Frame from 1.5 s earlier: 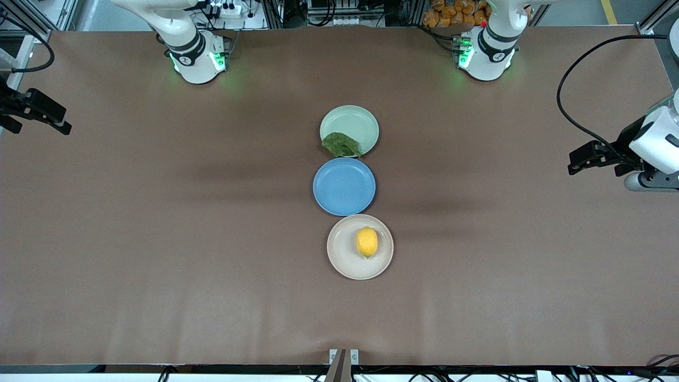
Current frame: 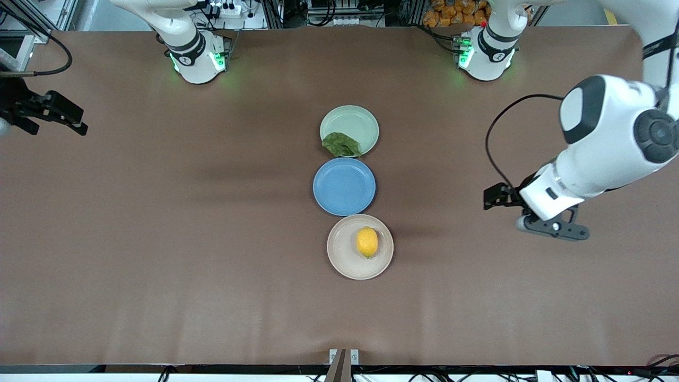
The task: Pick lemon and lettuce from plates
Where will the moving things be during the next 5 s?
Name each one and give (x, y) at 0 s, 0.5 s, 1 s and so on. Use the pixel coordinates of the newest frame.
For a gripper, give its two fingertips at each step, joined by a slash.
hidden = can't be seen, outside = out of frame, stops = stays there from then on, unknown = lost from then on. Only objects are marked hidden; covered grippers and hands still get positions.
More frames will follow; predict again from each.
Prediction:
yellow lemon: (367, 242) (367, 242) (367, 242) (367, 242) (367, 242) (367, 242) (367, 242) (368, 242) (370, 243) (377, 244) (414, 246)
robot's left gripper: (484, 207)/(520, 215) (426, 220)/(457, 228) (388, 230)/(417, 235) (367, 236)/(396, 237) (354, 242)/(382, 242) (351, 246)/(379, 247) (348, 246)/(374, 248) (350, 248)/(376, 249) (354, 250)/(371, 251) (365, 253)/(383, 254) (397, 255)/(416, 254)
robot's right gripper: (41, 131)/(86, 132) (88, 130)/(130, 134) (163, 133)/(201, 138) (229, 126)/(263, 135) (267, 120)/(299, 131) (296, 127)/(325, 139) (310, 136)/(337, 148) (321, 136)/(345, 148) (323, 140)/(347, 152) stops

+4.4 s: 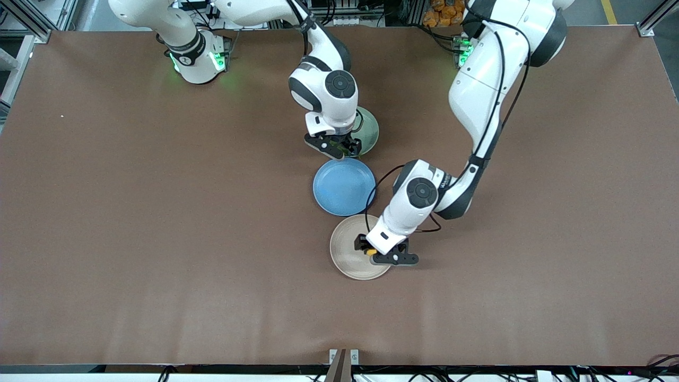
yellow lemon: (372, 244) (410, 245) (453, 244) (490, 237) (494, 239) stops
green lettuce leaf: (341, 144) (341, 144) (341, 144) (341, 144) (341, 144) (341, 143) (338, 145) (322, 157) (287, 181) (242, 202) (199, 215)
robot's left gripper: (363, 252)/(380, 253) (393, 255)/(412, 254) (440, 253)/(459, 252) (476, 245)/(496, 244) (481, 245)/(499, 243) (482, 247)/(500, 245) (479, 247)/(505, 244) (485, 251)/(514, 248) (497, 247)/(528, 244) (509, 236)/(543, 233) (524, 217)/(561, 213)
robot's right gripper: (326, 141)/(349, 154) (325, 141)/(348, 155) (327, 140)/(349, 153) (329, 138)/(350, 151) (332, 138)/(349, 149) (342, 143)/(343, 144) (344, 144)/(345, 144) (323, 152)/(324, 152) (289, 176)/(289, 177) (241, 199)/(242, 199) (196, 212)/(196, 212)

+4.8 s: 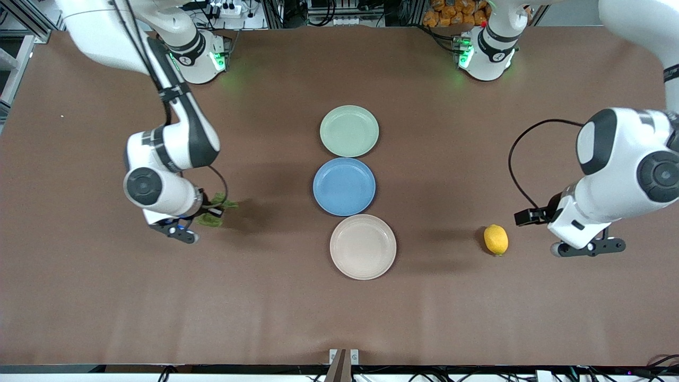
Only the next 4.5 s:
green lettuce leaf: (213, 211) (172, 221) (169, 225) (167, 229) stops
robot's left gripper: (519, 224)/(555, 220) (532, 204)/(570, 201) (548, 178)/(590, 175) (556, 160)/(600, 160) (562, 152)/(607, 152) (561, 153)/(606, 153) (557, 159)/(602, 160) (557, 161)/(601, 162) stops
robot's right gripper: (212, 209)/(212, 209) (169, 218)/(169, 218) (151, 219)/(159, 222) (141, 211)/(168, 219) (139, 194)/(168, 200) (137, 177)/(167, 182) (125, 174)/(156, 180) (103, 162)/(137, 169) (83, 149)/(121, 154) (70, 143)/(110, 147)

